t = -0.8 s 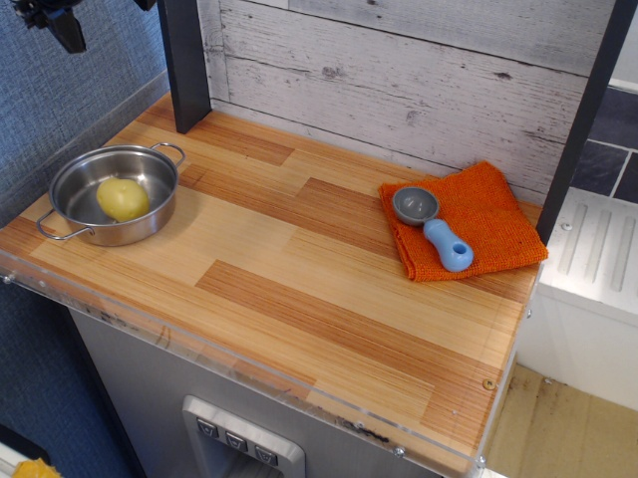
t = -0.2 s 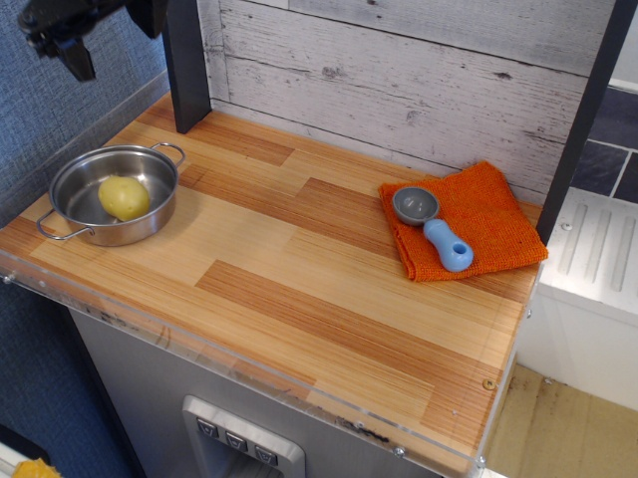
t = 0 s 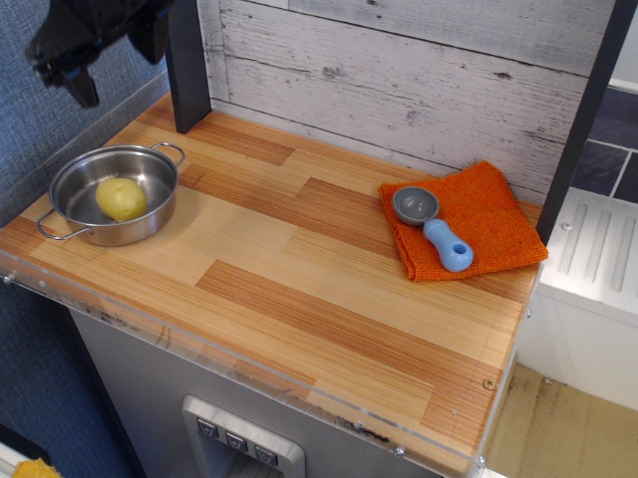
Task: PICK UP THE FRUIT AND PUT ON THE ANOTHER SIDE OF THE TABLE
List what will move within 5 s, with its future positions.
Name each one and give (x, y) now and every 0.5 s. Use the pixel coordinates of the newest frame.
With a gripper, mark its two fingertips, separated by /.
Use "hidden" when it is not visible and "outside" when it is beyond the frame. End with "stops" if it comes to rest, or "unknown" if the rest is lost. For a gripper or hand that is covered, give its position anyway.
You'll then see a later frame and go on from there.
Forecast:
yellow potato: (121, 199) (122, 199) (122, 199) (121, 199) (134, 198) (148, 196) (145, 168) (137, 102) (209, 68) (284, 93) (323, 144)
black robot gripper: (91, 106)/(155, 63) (80, 133)/(144, 95) (78, 163)/(141, 129) (77, 194)/(137, 164) (104, 207)/(154, 180) (131, 211)/(171, 187) (125, 181)/(165, 156) (114, 116)/(155, 89) (187, 85)/(226, 56) (262, 106)/(301, 81) (303, 155)/(341, 132)

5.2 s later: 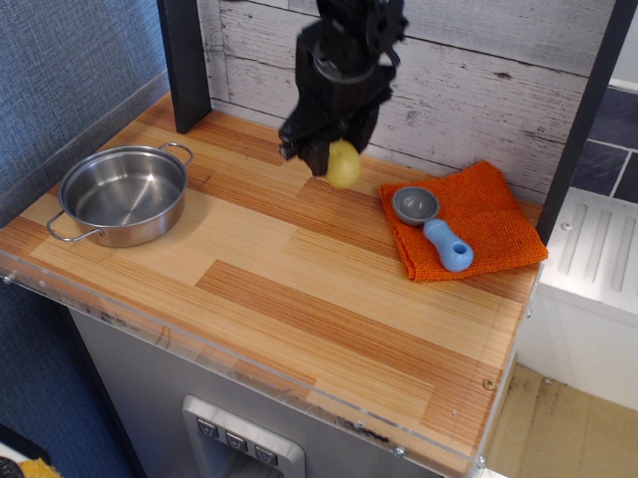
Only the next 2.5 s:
yellow potato: (339, 164) (340, 169) (341, 174) stops
black robot gripper: (319, 174)/(357, 152) (317, 185)/(362, 160) (316, 195)/(367, 168) (318, 188)/(371, 159) (318, 143)/(375, 107) (310, 108)/(372, 62)

